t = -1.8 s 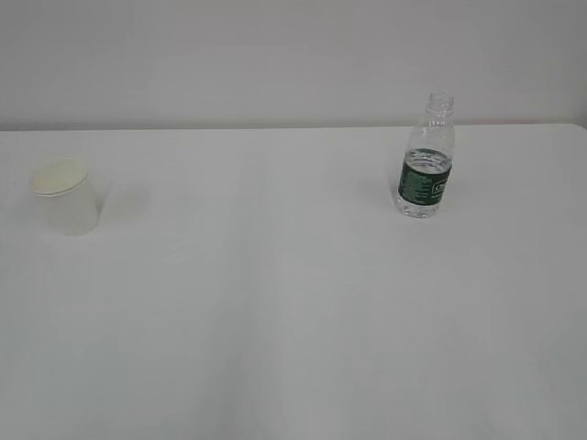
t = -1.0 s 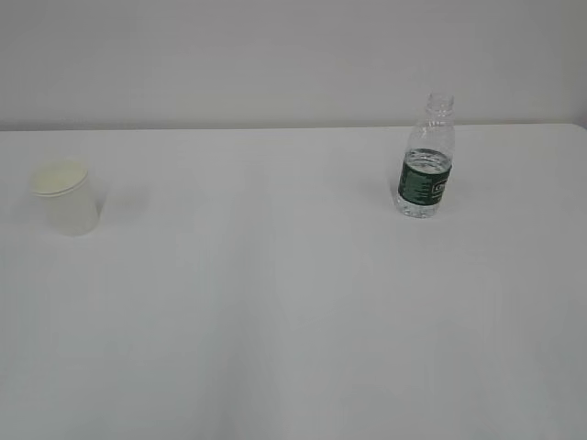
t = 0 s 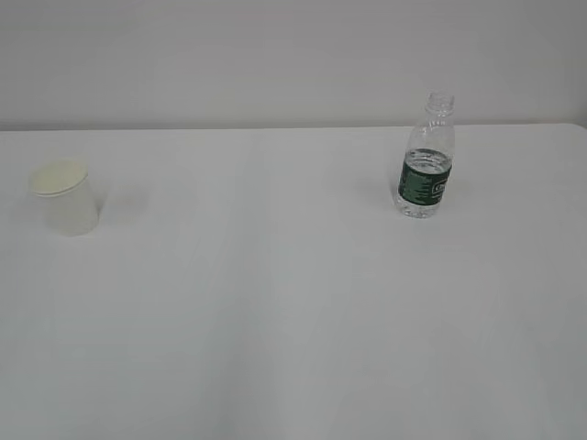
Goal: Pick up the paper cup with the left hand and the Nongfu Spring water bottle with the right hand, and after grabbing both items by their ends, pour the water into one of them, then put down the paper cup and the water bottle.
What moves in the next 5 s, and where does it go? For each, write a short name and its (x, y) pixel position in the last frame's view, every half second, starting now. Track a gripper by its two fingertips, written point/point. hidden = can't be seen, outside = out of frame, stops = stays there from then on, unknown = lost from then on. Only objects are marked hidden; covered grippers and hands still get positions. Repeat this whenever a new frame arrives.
robot's left gripper: outside outside outside outside outside outside outside outside outside/(6, 223) outside/(15, 268) outside/(27, 298)
robot's right gripper: outside outside (466, 78)/outside outside outside outside (570, 149)/outside (537, 203)/outside (543, 253)/outside (511, 278)/(564, 271) (488, 276)/(537, 267)

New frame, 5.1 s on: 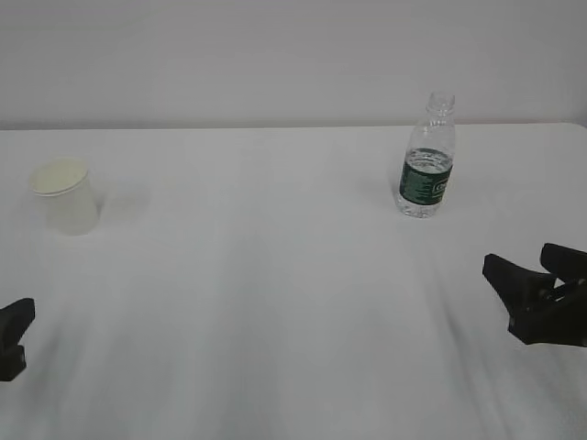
robot's left gripper: outside/(27, 301) (4, 329)/(43, 335) (29, 284)/(68, 289) (9, 275)/(51, 276) outside/(52, 270) (22, 251)/(79, 249) stops
robot's right gripper: (486, 269)/(536, 259) (481, 275)/(530, 264) (471, 250)/(519, 240) (456, 242)/(502, 233) (443, 234)/(491, 224) (441, 224)/(489, 215) (429, 229)/(474, 220) (422, 204)/(466, 196) (412, 204)/(454, 196) (405, 204)/(446, 196) (406, 187)/(446, 179)

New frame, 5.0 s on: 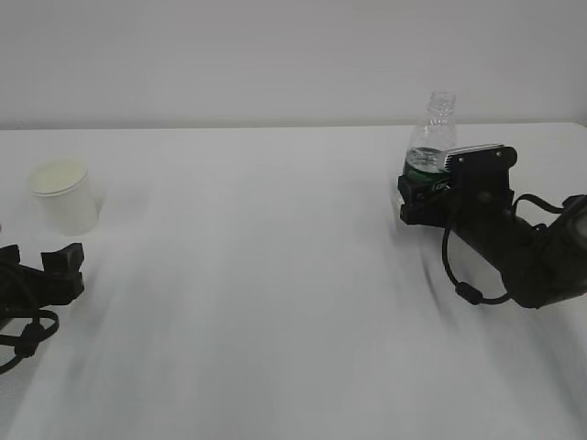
clear water bottle with green label: (428, 157) (430, 156) (432, 155) (432, 155) (430, 150) (436, 140) (444, 130) (457, 144) (480, 154) (488, 156) (484, 157)
robot's left gripper: (26, 252)/(79, 250) (26, 252)/(79, 250) (26, 252)/(78, 250) (26, 252)/(78, 250) (26, 252)/(78, 250) (26, 252)/(78, 250) (23, 252)/(76, 250) (23, 252)/(76, 250) (17, 253)/(70, 250) (9, 266)/(62, 262) (5, 269)/(56, 268)
robot's right gripper: (405, 186)/(446, 179) (403, 180)/(443, 173) (406, 183)/(440, 176) (407, 183)/(439, 177) (407, 182)/(437, 175) (408, 153)/(440, 143) (419, 152)/(452, 143) (423, 177)/(457, 169) (443, 181)/(479, 173) (448, 186)/(486, 177) (442, 188)/(478, 178)

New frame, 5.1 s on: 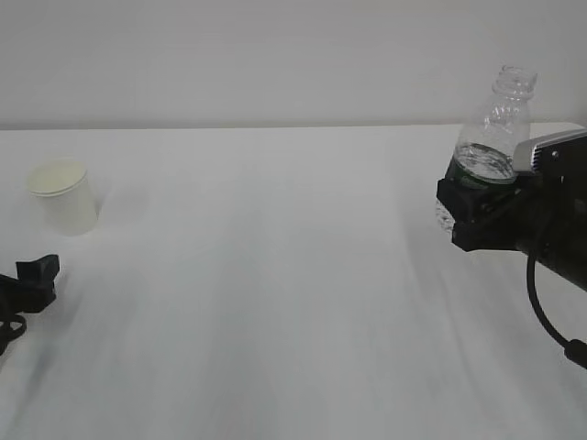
white paper cup: (66, 196) (66, 196) (65, 196) (64, 195) (63, 192) (65, 184) (72, 181) (94, 172) (117, 159) (177, 183) (245, 212)
clear water bottle with green label: (483, 157) (482, 157) (481, 157) (481, 157) (481, 157) (481, 157) (481, 157) (481, 157) (479, 158) (472, 166) (464, 179)
robot's left gripper: (4, 262)/(54, 262) (16, 218)/(61, 221) (36, 222)/(79, 224) (46, 211)/(87, 212) (51, 198)/(91, 199) (54, 183)/(93, 184) (60, 184)/(93, 184) (92, 179)/(121, 183) (111, 152)/(137, 161) (177, 176)/(198, 189) (256, 210)/(274, 230)
robot's right gripper: (442, 188)/(478, 178) (439, 190)/(475, 179) (438, 190)/(475, 179) (438, 190)/(474, 179) (438, 190)/(474, 179) (438, 190)/(474, 179) (438, 190)/(474, 179) (438, 190)/(474, 179) (438, 193)/(474, 182) (433, 197)/(468, 185) (424, 213)/(458, 199)

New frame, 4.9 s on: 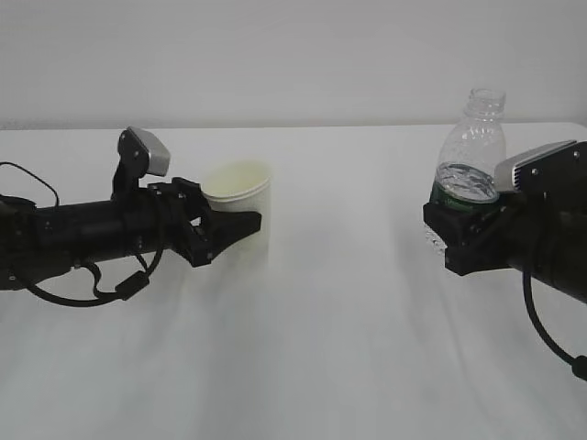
white paper cup: (238, 208) (267, 226) (295, 243) (318, 258) (320, 263) (328, 271) (331, 275) stops
clear water bottle with green label: (466, 178) (460, 184) (453, 191) (445, 195) (427, 191) (421, 190) (418, 188) (420, 182) (421, 173) stops
robot's left gripper: (241, 201)/(260, 220) (288, 232)/(304, 257) (319, 250)/(334, 280) (320, 252)/(334, 283) (322, 257)/(335, 289) (328, 262)/(342, 295) (334, 267)/(347, 301) stops
robot's right gripper: (427, 211)/(461, 197) (421, 228)/(453, 211) (417, 232)/(449, 214) (411, 234)/(441, 214) (397, 227)/(424, 204) (393, 221)/(418, 191) (396, 223)/(416, 188) (406, 213)/(425, 176) (405, 198)/(422, 158) (403, 189)/(419, 149) (407, 193)/(419, 152)

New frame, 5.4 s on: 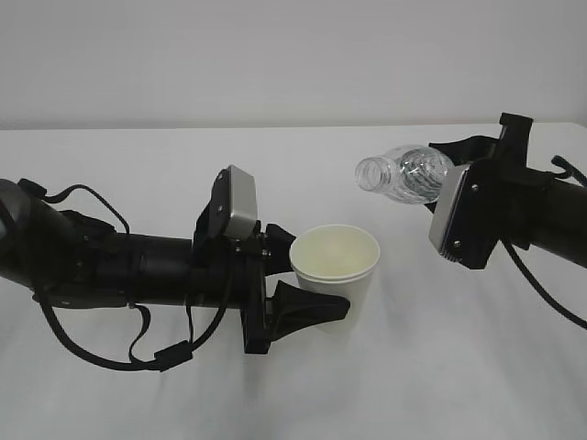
white paper cup: (334, 278) (334, 279) (332, 276) (333, 275) (334, 275) (340, 279) (344, 280) (342, 273) (339, 267) stops
clear water bottle with green label: (425, 173) (426, 174) (425, 175) (424, 172) (423, 170) (422, 166) (421, 163) stops
robot's left gripper: (338, 269)/(349, 307) (338, 270)/(349, 308) (336, 268)/(347, 305) (337, 266)/(349, 303) (337, 267)/(349, 304) (345, 273)/(356, 311) (348, 271)/(360, 309) (347, 266)/(360, 303) (342, 259)/(357, 295) stops
robot's right gripper: (420, 191)/(432, 151) (425, 189)/(434, 149) (426, 188)/(433, 148) (426, 186)/(432, 145) (425, 177)/(431, 137) (425, 171)/(430, 131) (425, 166)/(430, 126) stops

